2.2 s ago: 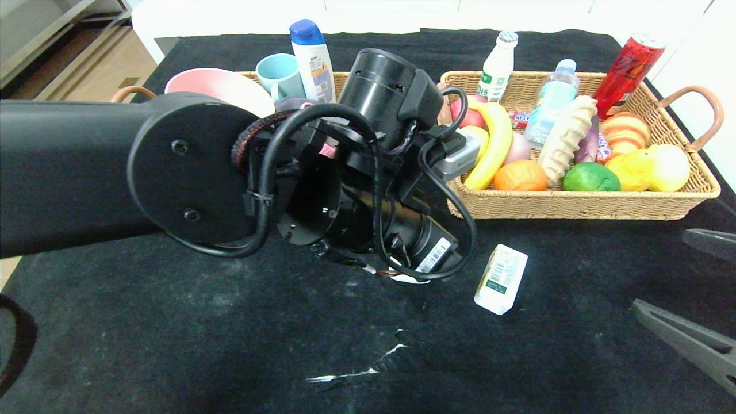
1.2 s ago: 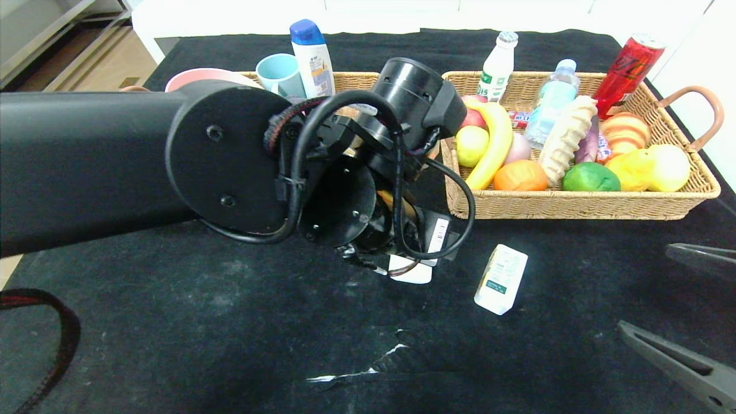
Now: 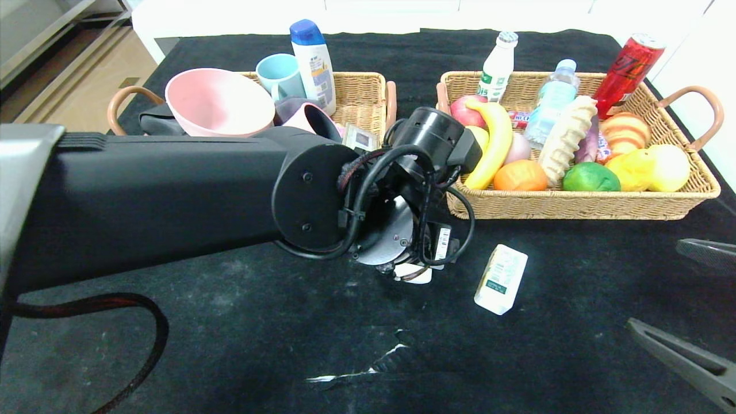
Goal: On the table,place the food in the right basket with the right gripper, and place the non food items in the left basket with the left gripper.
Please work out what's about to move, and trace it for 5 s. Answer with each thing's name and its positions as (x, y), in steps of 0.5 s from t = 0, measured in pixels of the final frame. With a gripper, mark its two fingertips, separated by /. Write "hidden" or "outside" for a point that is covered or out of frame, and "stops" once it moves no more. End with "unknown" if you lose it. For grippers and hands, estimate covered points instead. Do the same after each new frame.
white soap bar: (412, 254) (412, 254) (412, 254) (412, 255) (412, 259) (395, 245) (344, 222) (298, 199) (266, 178) (234, 158) (243, 160)
robot's left gripper: (378, 236)/(442, 249) (383, 238)/(445, 252) (394, 244)/(433, 253) (396, 247)/(431, 255) (396, 248)/(432, 256) (382, 231)/(423, 240) (330, 216)/(374, 223) (253, 204)/(298, 208) (221, 166)/(262, 166) (215, 148)/(253, 149) (225, 142)/(260, 142)
robot's right gripper: (634, 322)/(681, 248) (639, 320)/(687, 245) (640, 321)/(687, 246) (639, 322)/(687, 247) (637, 326)/(684, 250) (632, 329)/(679, 253) (624, 339)/(668, 261) (623, 340)/(667, 261) (623, 340)/(667, 261) (620, 342)/(664, 264) (616, 344)/(659, 266)

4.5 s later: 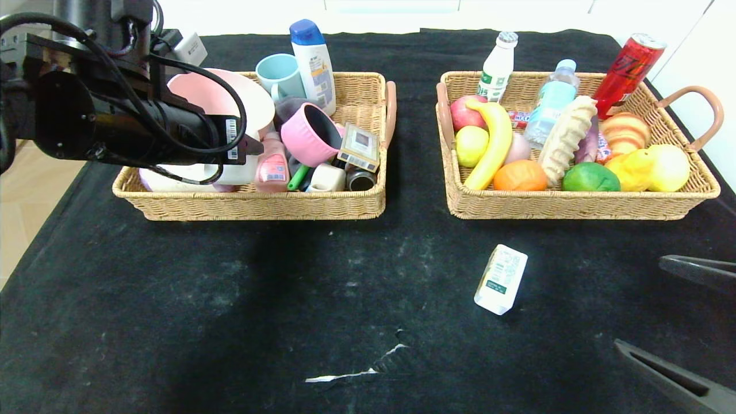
white soap bar: (232, 156) (244, 160) (255, 164) hidden hidden (244, 174) stops
robot's left gripper: (215, 149)/(253, 148) (226, 142)/(261, 143) (227, 145)/(270, 146) (223, 153)/(277, 156) (220, 166)/(282, 175) (236, 206)/(296, 234) (250, 256)/(296, 314) (251, 280)/(295, 342) (253, 280)/(296, 344) (250, 280)/(294, 350) (250, 281)/(294, 351)
robot's right gripper: (620, 342)/(664, 264) (616, 344)/(659, 266) (615, 344)/(658, 266) (614, 345)/(657, 267) (617, 340)/(661, 263) (610, 342)/(653, 267) (602, 341)/(646, 268) (595, 344)/(637, 272) (574, 307)/(628, 258) (524, 246)/(603, 238) (492, 235)/(572, 240)

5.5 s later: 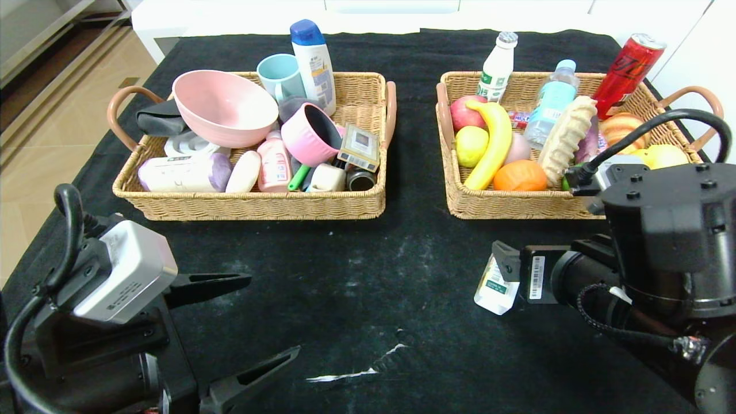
small white carton with green label: (501, 279) (501, 279) (501, 279) (501, 279) (502, 280) (504, 281) (505, 282) (504, 283) (525, 268) (580, 227) (609, 179)
robot's right gripper: (501, 246)/(579, 246) (489, 252)/(563, 263) (479, 257)/(551, 274) (473, 263)/(542, 282) (480, 270)/(529, 283) (488, 275)/(518, 284) (487, 277)/(517, 286) (485, 277)/(516, 285) (501, 263)/(536, 267) (557, 230)/(593, 228) (597, 164)/(633, 162)

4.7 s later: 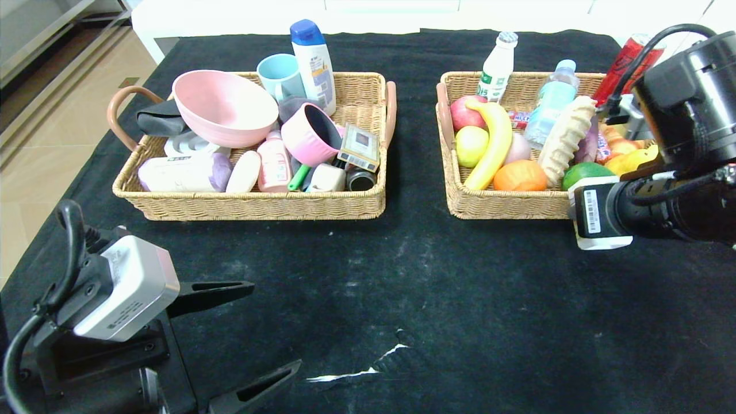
small white carton with green label: (600, 213) (613, 163) (624, 121) (627, 120) (611, 143) stops
robot's left gripper: (251, 291)/(293, 368) (251, 292)/(293, 368) (252, 293)/(294, 369) (253, 294)/(294, 370) (253, 295)/(295, 371) (253, 295)/(295, 371) (250, 291)/(293, 366) (213, 275)/(264, 341) (100, 298)/(165, 362) outside outside
robot's right gripper: (576, 210)/(612, 208) (602, 149)/(637, 148) (608, 119)/(643, 120) (614, 116)/(650, 117) (603, 117)/(664, 120) (596, 120)/(666, 123) (595, 132)/(670, 133) (654, 163)/outside outside outside outside

